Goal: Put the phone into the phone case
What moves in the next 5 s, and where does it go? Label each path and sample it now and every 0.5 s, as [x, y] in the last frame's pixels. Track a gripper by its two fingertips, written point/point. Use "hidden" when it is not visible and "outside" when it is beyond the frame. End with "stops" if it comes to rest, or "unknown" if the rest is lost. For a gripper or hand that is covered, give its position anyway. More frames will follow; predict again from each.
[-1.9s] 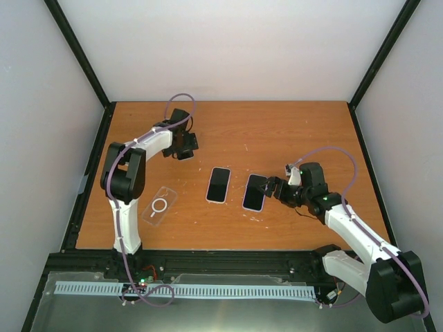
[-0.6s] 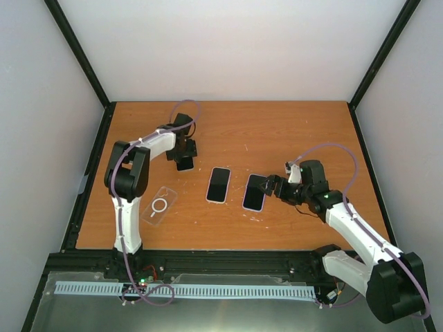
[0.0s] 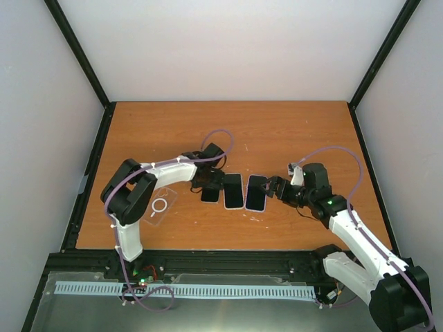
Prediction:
black phone: [212, 186] [212, 192] [209, 195] stops
clear phone case with white ring: [159, 205] [159, 205] [159, 205] [159, 205] [158, 208] [159, 206] [161, 205] [163, 205] [163, 205] [165, 204] [169, 202]
robot's left gripper: [204, 185]/[222, 186] [207, 191]/[225, 192] [194, 197]/[217, 197] [164, 196]/[185, 192] [160, 193]/[180, 191] [165, 191]/[180, 189] [167, 191]/[178, 189] [172, 190]/[178, 188] [167, 196]/[186, 191] [176, 205]/[195, 199] [173, 181]/[194, 175]
robot's right gripper: [259, 185]/[275, 193] [255, 188]/[271, 196] [252, 189]/[269, 197] [251, 191]/[268, 198] [251, 192]/[268, 199] [251, 192]/[267, 198] [250, 191]/[267, 198] [247, 193]/[264, 200] stops

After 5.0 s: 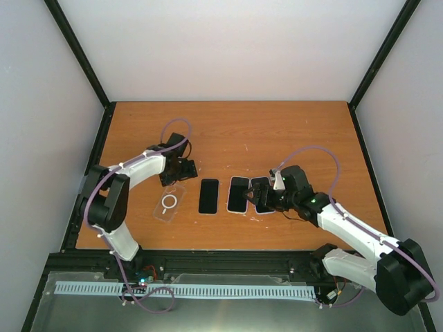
clear phone case with white ring: [169, 202] [169, 202] [174, 202] [182, 201] [182, 200] [188, 194] [195, 184] [191, 188] [188, 192] [186, 197] [185, 199]
robot's left gripper: [171, 181]/[193, 174] [151, 196]/[174, 186] [160, 208]/[183, 198] [172, 208]/[195, 202] [172, 201]/[193, 196] [176, 198]/[194, 192] [196, 186]/[208, 178] [197, 190]/[209, 182] [174, 179]/[194, 168] [164, 190]/[180, 180] [172, 197]/[185, 190]
robot's right gripper: [244, 194]/[261, 200] [244, 194]/[261, 199] [244, 193]/[261, 199] [244, 193]/[261, 199] [243, 194]/[261, 200] [226, 206]/[240, 208] [211, 199]/[217, 200] [205, 198]/[205, 198] [191, 205]/[191, 205] [183, 208]/[184, 208] [181, 208]/[187, 209]

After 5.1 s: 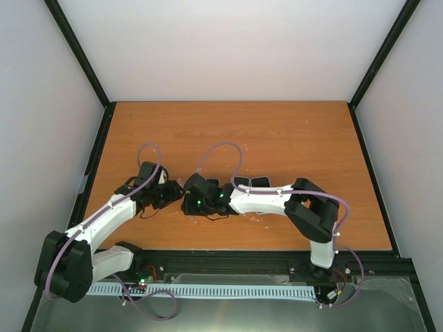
black phone: [208, 196] [208, 196] [208, 196] [208, 196] [211, 196] [214, 198] [209, 200] [197, 202] stops
clear phone case with white ring: [186, 199] [185, 201] [186, 204] [186, 204] [188, 204] [193, 204] [195, 205] stops
robot's left gripper: [174, 197]/[184, 191] [173, 199]/[180, 195] [175, 202]/[182, 198] [170, 205]/[180, 198] [173, 204]/[182, 197] [184, 204]/[193, 197] [174, 198]/[184, 187] [172, 201]/[181, 189] [172, 205]/[182, 193] [174, 206]/[183, 195] [177, 206]/[183, 198]
robot's right gripper: [182, 208]/[190, 208] [192, 200]/[216, 200] [198, 194]/[222, 195] [199, 192]/[221, 193] [201, 192]/[221, 191] [207, 191]/[225, 191] [201, 194]/[219, 194] [189, 196]/[205, 198] [186, 194]/[202, 197] [187, 195]/[204, 197] [188, 195]/[208, 198]

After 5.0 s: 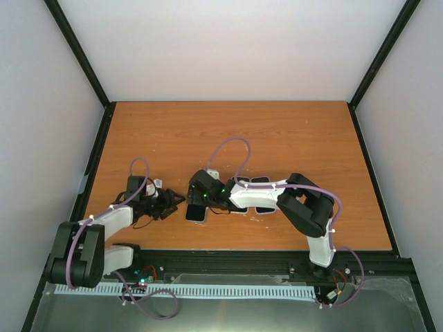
robot's left gripper: [177, 207]/[184, 198] [179, 201]/[185, 194] [187, 196]/[192, 192] [193, 195]/[196, 193] [189, 199]/[195, 195] [193, 201]/[194, 199] [193, 202]/[197, 199] [192, 202]/[195, 200] [190, 203]/[198, 198] [189, 204]/[195, 201] [188, 205]/[195, 200]
robot's right gripper: [188, 195]/[209, 199] [202, 198]/[216, 200] [204, 198]/[212, 199] [204, 197]/[211, 198] [205, 196]/[212, 198] [204, 197]/[212, 200] [205, 196]/[212, 198] [204, 199]/[211, 201] [200, 195]/[206, 198] [200, 197]/[205, 199] [197, 194]/[202, 197]

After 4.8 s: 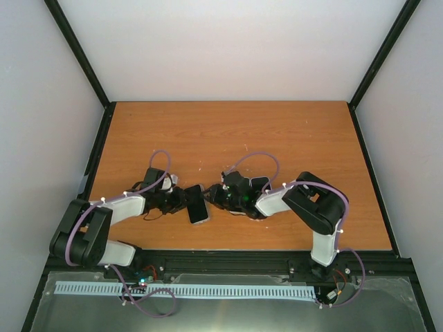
black phone: [197, 203] [195, 204] [195, 206] [197, 209] [201, 208] [204, 197] [206, 187] [206, 182] [206, 176] stops
clear phone case with white ring: [197, 205] [196, 205] [196, 207] [197, 210] [202, 209] [204, 198] [206, 187] [206, 182] [206, 177] stops
robot's left gripper: [189, 205]/[194, 201] [187, 205]/[195, 200] [187, 207]/[194, 202] [190, 207]/[196, 203] [193, 206]/[201, 200] [193, 189]/[200, 184] [198, 190]/[196, 191] [197, 189]/[197, 189] [197, 184]/[195, 184] stops
robot's right gripper: [200, 195]/[204, 198] [197, 194]/[201, 197] [197, 196]/[201, 199] [196, 206]/[199, 207] [201, 206]/[202, 207] [205, 193]/[206, 194] [208, 184]/[208, 184] [206, 180]/[206, 180] [206, 173]/[205, 173] stops

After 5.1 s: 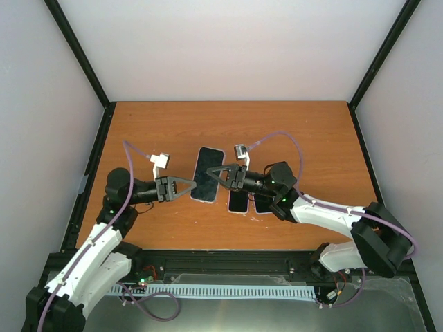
black phone: [208, 174] [208, 176] [211, 189] [211, 195] [210, 196] [209, 197] [208, 200] [209, 198] [207, 197] [202, 195] [202, 195]
clear phone case with white ring: [208, 174] [208, 176] [211, 189] [211, 195] [210, 196] [209, 197] [208, 200] [209, 198] [207, 198] [202, 196] [202, 196]
robot's left gripper: [196, 184]/[196, 184] [196, 184]/[196, 184] [197, 177]/[197, 177] [199, 175]/[199, 174] [199, 172]/[200, 172] [199, 175]/[199, 175] [199, 176]/[200, 176] [200, 177]/[200, 177] [189, 177]/[199, 176] [169, 169]/[187, 167] [167, 171]/[185, 169]
robot's right gripper: [207, 171]/[207, 172] [208, 172]/[208, 173] [211, 187]/[211, 187] [209, 193]/[209, 193] [207, 193]/[208, 193] [212, 186]/[213, 187] [214, 183]/[215, 183] [216, 180]/[217, 180] [217, 178]/[217, 178] [205, 179]/[206, 179] [206, 178]/[212, 180]

